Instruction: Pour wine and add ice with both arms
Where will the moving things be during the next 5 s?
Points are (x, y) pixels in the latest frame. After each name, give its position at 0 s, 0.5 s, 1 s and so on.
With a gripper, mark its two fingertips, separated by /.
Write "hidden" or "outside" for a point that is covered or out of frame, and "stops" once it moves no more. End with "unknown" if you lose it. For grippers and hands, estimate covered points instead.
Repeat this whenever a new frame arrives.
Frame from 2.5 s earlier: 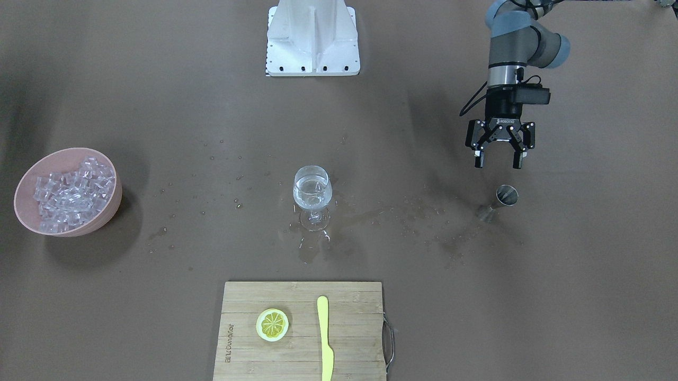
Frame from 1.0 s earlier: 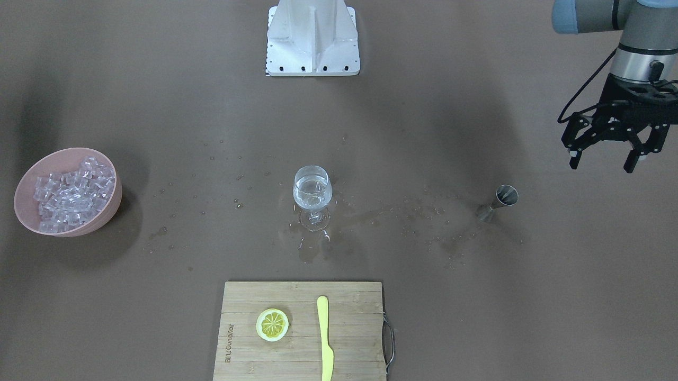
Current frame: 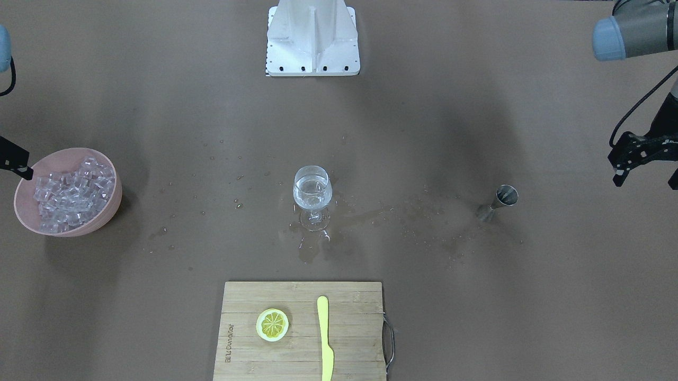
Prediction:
clear ice cube: (76, 194) (76, 194) (76, 194) (76, 194) (76, 194) (76, 194) (76, 194) (76, 194) (72, 190) (86, 182) (155, 167)
robot's left gripper: (670, 189)/(618, 185) (668, 190)/(616, 186) (667, 191)/(616, 187) (667, 191)/(615, 187) (667, 191)/(615, 187) (667, 192)/(615, 188) (667, 193)/(615, 189) (667, 194)/(615, 190) (667, 193)/(615, 189) (676, 188)/(624, 184) outside/(660, 187)
robot's right gripper: (30, 176)/outside (60, 173)/(14, 176) (85, 174)/(40, 185) (86, 177)/(44, 197) (89, 185)/(50, 203) (86, 183)/(51, 199) (85, 183)/(58, 195) (81, 185)/(68, 192) (74, 186)/(62, 191) (86, 176)/(73, 183) (137, 151)/(124, 156)

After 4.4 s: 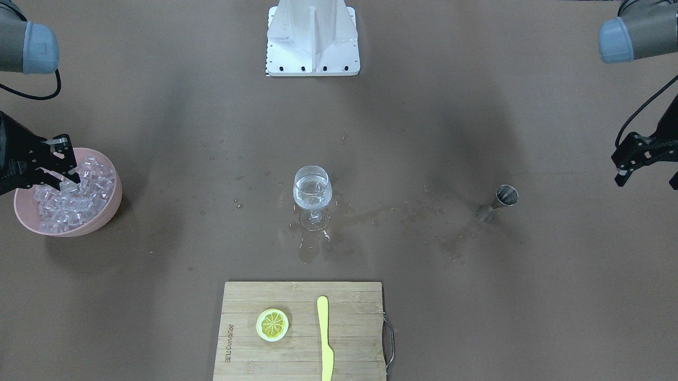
clear ice cube: (69, 186) (137, 171) (205, 156) (263, 147) (293, 156) (308, 168) (313, 180) (314, 186) stops
robot's left gripper: (669, 189)/(618, 185) outside/(650, 187) outside outside outside outside outside outside outside outside outside
robot's right gripper: (77, 179)/(64, 185) (121, 158)/(108, 164) (200, 135)/(187, 141) (274, 136)/(262, 141) (304, 147)/(292, 151) (312, 152)/(299, 156) (315, 157)/(303, 161) (323, 155)/(293, 166) (282, 148)/(237, 164) (130, 174)/(84, 189) outside

